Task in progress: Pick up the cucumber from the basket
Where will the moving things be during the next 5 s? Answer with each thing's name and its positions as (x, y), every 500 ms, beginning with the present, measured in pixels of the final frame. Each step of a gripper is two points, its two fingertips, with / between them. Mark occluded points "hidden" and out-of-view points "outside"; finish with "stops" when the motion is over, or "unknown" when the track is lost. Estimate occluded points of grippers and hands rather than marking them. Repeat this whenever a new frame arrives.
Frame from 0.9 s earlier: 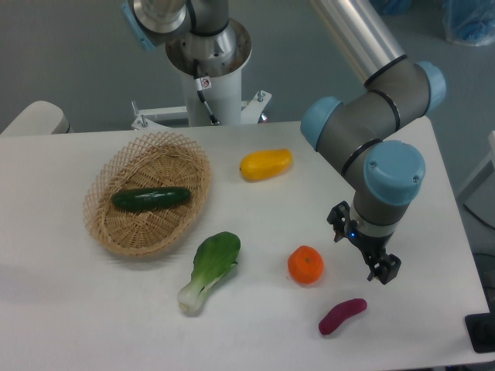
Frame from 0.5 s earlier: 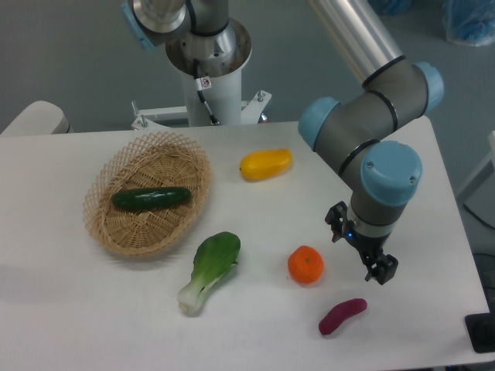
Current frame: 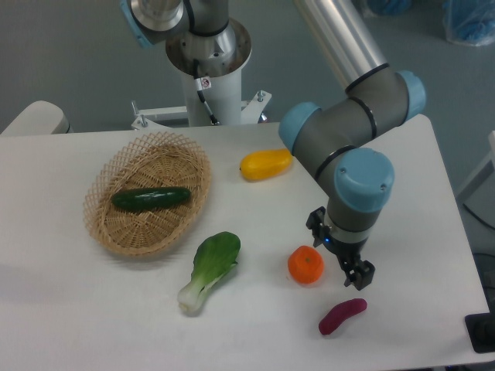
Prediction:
dark green cucumber: (151, 199) (151, 199) (151, 199) (151, 199) (151, 199) (151, 199) (150, 199) (148, 200) (157, 205) (188, 222) (229, 257)
gripper: (348, 283)/(319, 246) (308, 270)/(280, 235) (237, 235)/(218, 200) (193, 199)/(178, 165) (158, 206)/(141, 174) (156, 209)/(142, 177) (156, 212)/(143, 181) (149, 202)/(149, 202) (156, 204)/(156, 204) (191, 223)/(191, 223) (233, 262)/(232, 261)

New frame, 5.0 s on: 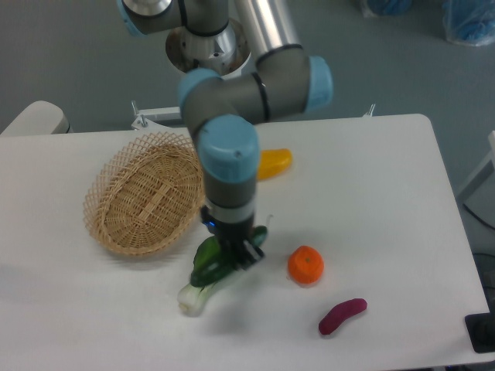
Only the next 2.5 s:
dark green cucumber: (229, 257) (300, 280) (332, 270) (356, 274) (360, 281) (359, 281)
gripper: (233, 262)/(232, 261) (310, 279)/(310, 278) (345, 257)/(344, 256) (368, 273)/(367, 273) (372, 280)/(372, 280) (371, 280)/(371, 280)

